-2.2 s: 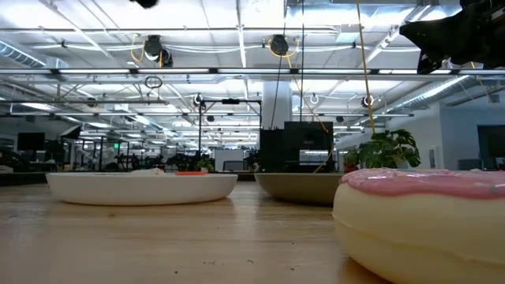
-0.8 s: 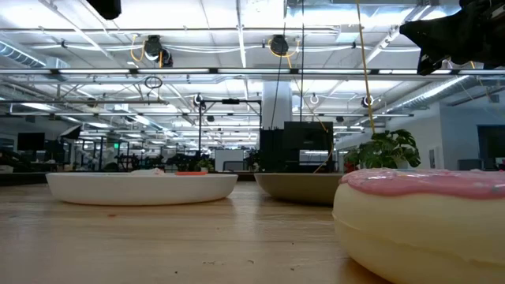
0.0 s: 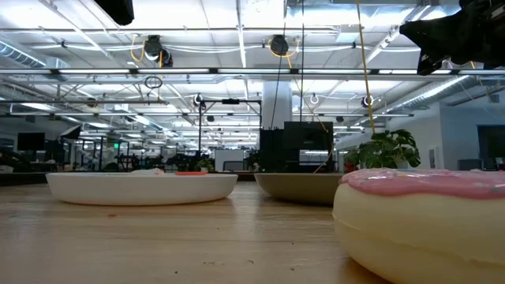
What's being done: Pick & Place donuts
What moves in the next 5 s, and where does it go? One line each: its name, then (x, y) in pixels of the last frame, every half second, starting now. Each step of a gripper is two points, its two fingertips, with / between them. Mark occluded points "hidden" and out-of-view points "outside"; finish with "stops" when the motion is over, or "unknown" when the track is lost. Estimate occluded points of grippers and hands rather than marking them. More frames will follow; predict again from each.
robot's left gripper: (130, 22)/(130, 22) (142, 30)/(139, 26) outside (130, 20)/(128, 19) (99, 36)/outside (28, 174)/outside (26, 197)/outside outside outside outside outside

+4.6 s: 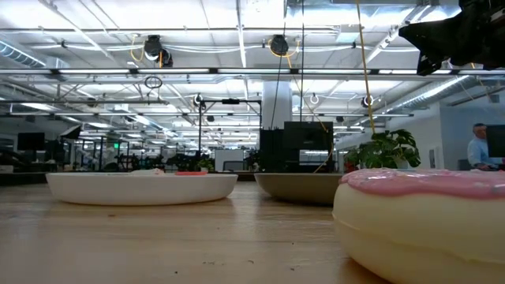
small blue-frosted donut: hidden hidden hidden (176, 11) (166, 29) (169, 77) (168, 140) (178, 164) (184, 180) stops
robot's left gripper: outside outside outside (188, 14)/(186, 12) (176, 44)/(172, 42) (192, 53)/(190, 52) (182, 147)/(179, 147) (187, 167)/(183, 168) (193, 162)/(180, 168) (213, 43)/(200, 38) outside

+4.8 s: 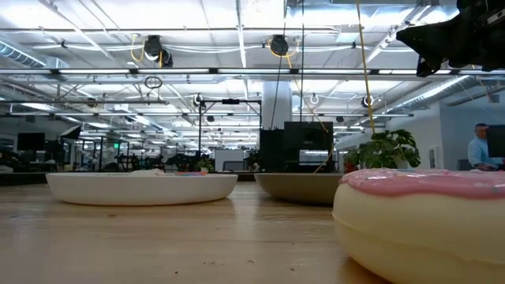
robot's left gripper: outside (161, 2)/(161, 2) (133, 43)/(133, 43) (127, 52)/(126, 52) (126, 42)/(126, 42) (127, 44)/(125, 43) (126, 35)/(125, 34) (133, 61)/(133, 61) (133, 64)/(133, 63) stops
robot's right gripper: (401, 37)/(401, 37) (401, 37)/(400, 37) (401, 37)/(400, 37) (398, 41)/(397, 41) (383, 22)/(383, 22) outside outside outside outside outside outside

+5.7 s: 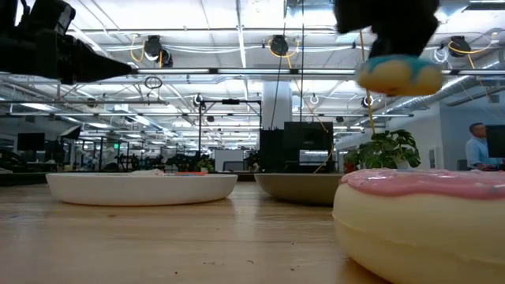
large blue-frosted donut: (399, 75) (357, 141) (347, 176) (345, 177) stops
robot's right gripper: (395, 78)/(395, 78) (342, 142)/(342, 142) (344, 173)/(344, 173) (343, 166)/(337, 166) (336, 135)/(332, 139) (368, 63)/(365, 66) (423, 18)/(422, 19) (398, 19)/(398, 19) outside outside outside

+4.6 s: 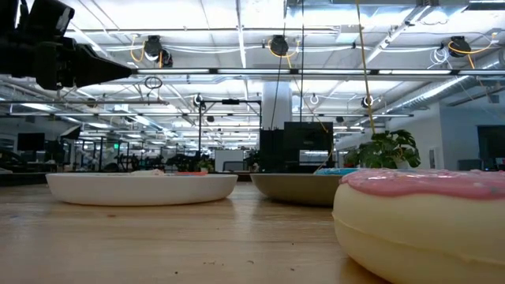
chocolate-frosted donut: hidden hidden hidden hidden hidden hidden (502, 41) (469, 49) (375, 69) (304, 120) (292, 153)
robot's right gripper: outside outside outside outside outside outside outside (479, 69)/(477, 70) (351, 55)/(351, 56) (293, 124)/(293, 125) (282, 150)/(283, 150)

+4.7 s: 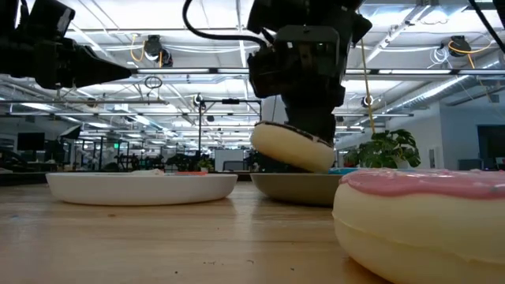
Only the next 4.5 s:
chocolate-frosted donut: (293, 147) (291, 157) (290, 168) (294, 172) (298, 174) stops
robot's right gripper: (290, 143)/(290, 144) (285, 162)/(286, 162) (288, 163)/(289, 165) (296, 165)/(298, 170) (296, 110)/(298, 118) (323, 23)/(322, 26) (364, 36)/(364, 36) (336, 14)/(336, 14) (347, 4)/(330, 21) (377, 77)/(316, 108)

